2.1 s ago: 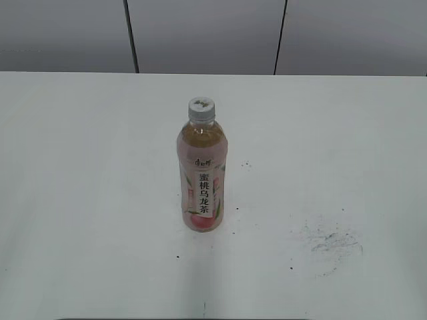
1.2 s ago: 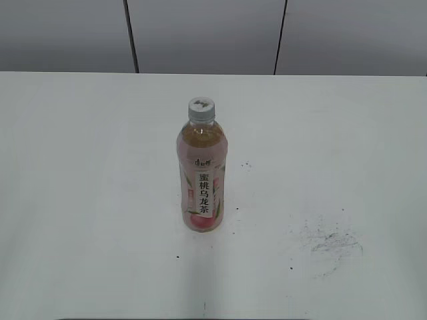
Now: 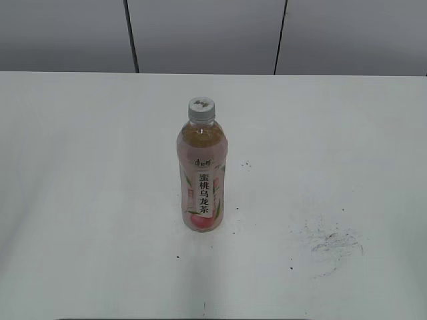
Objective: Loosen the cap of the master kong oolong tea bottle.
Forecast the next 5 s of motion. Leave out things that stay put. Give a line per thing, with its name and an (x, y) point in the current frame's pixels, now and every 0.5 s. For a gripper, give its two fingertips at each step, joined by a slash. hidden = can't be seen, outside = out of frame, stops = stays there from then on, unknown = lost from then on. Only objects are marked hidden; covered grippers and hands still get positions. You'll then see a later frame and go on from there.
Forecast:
robot's left gripper: outside outside (21, 46)/(52, 48) (71, 127)/(99, 143) (104, 141)/(127, 165) (158, 139)/(178, 165) (206, 132)/(225, 159) (219, 135)/(233, 154) stops

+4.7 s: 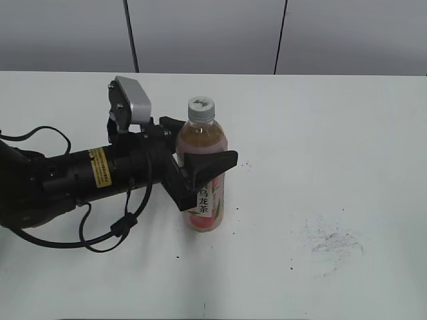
robot's right gripper: outside outside/(416, 74) (411, 47)/outside (273, 28)/(300, 21) (196, 63)/(224, 60) (185, 86)/(213, 84) (184, 103)/(211, 100) (186, 108)/(209, 105) (186, 111)/(205, 104) (190, 115)/(200, 101) (194, 118)/(192, 101)

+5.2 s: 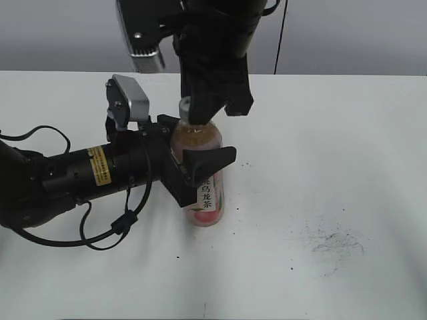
robot's right gripper: (200, 118)/(192, 100) (205, 113)/(185, 102) (203, 125)/(191, 91) (183, 115)/(210, 100) (183, 112)/(204, 105) (184, 113)/(201, 103) (182, 115)/(202, 102) (186, 115)/(208, 103) (190, 121)/(206, 110) (200, 123)/(198, 106) (210, 118)/(189, 106)

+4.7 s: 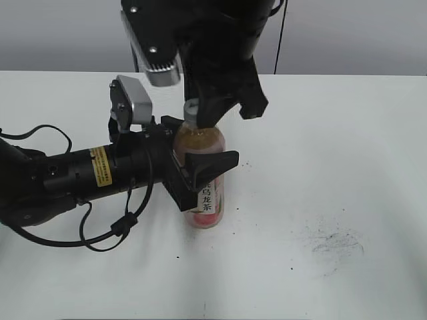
robot's right gripper: (206, 122)/(194, 105) (210, 115)/(187, 107) (206, 130)/(192, 94) (183, 120)/(215, 105) (185, 114)/(215, 109) (189, 117)/(205, 107) (199, 121)/(193, 103) (209, 117)/(185, 110) (210, 117)/(182, 109) (199, 129)/(204, 95) (179, 116)/(221, 107)

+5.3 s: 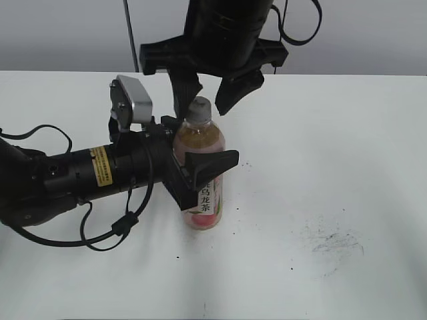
robot's right gripper: (183, 114)/(217, 110) (191, 119)/(205, 107) (202, 122)/(191, 105) (205, 118)/(180, 115) (203, 117)/(179, 117) (203, 129)/(167, 110) (198, 130)/(192, 88) (175, 132)/(200, 99) (172, 120)/(210, 106) stops

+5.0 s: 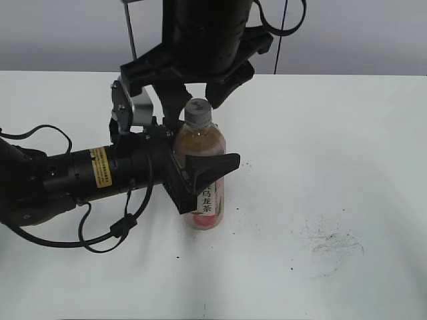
robot's right gripper: (174, 119)/(209, 105) (176, 120)/(209, 106) (188, 122)/(207, 111) (194, 128)/(195, 109) (204, 126)/(183, 114) (204, 118)/(180, 119) (204, 118)/(180, 119) (202, 126)/(170, 121) (212, 133)/(178, 100) (195, 129)/(203, 89) (181, 127)/(208, 104)

